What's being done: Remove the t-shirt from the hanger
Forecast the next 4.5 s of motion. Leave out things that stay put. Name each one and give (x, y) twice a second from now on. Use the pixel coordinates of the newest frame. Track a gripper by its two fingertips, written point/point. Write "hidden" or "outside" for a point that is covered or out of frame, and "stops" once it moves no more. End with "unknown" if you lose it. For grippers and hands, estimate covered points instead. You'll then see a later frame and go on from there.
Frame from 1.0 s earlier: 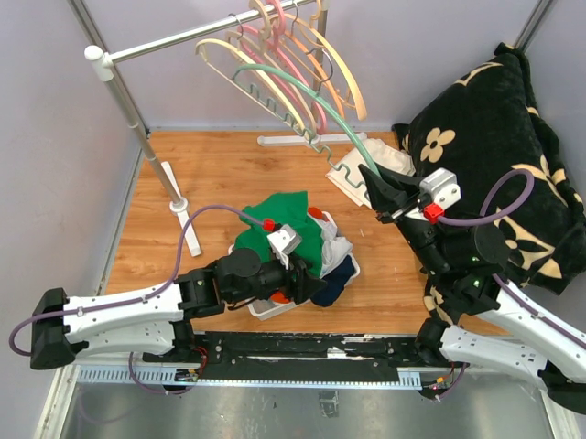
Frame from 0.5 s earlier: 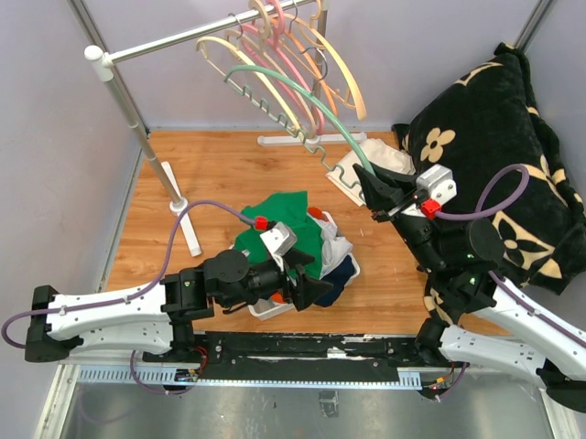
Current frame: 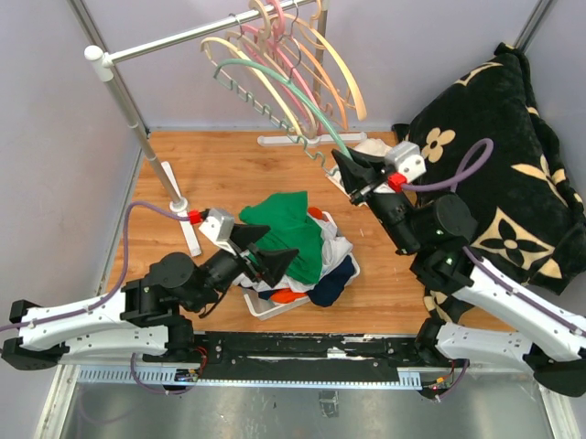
green hanger: (284, 107) (237, 92) (229, 77) (221, 73) (214, 77) (213, 85) (228, 94) (231, 97) stops
robot's left gripper: (270, 227)/(298, 247) (243, 218)/(277, 230) (238, 218)/(272, 230) (236, 218)/(269, 230) (234, 216)/(268, 228) (234, 212)/(268, 223) (231, 210)/(266, 220) (233, 207)/(269, 217) (248, 214)/(283, 225) (252, 219)/(284, 231)
robot's right gripper: (335, 148)/(339, 145) (278, 123)/(282, 120) (264, 109)/(268, 106) (257, 101)/(261, 99) (251, 102)/(254, 100) (251, 117)/(257, 114) (261, 114)/(279, 105) (321, 144)/(360, 123) (396, 228)/(431, 217) (399, 240)/(434, 230)

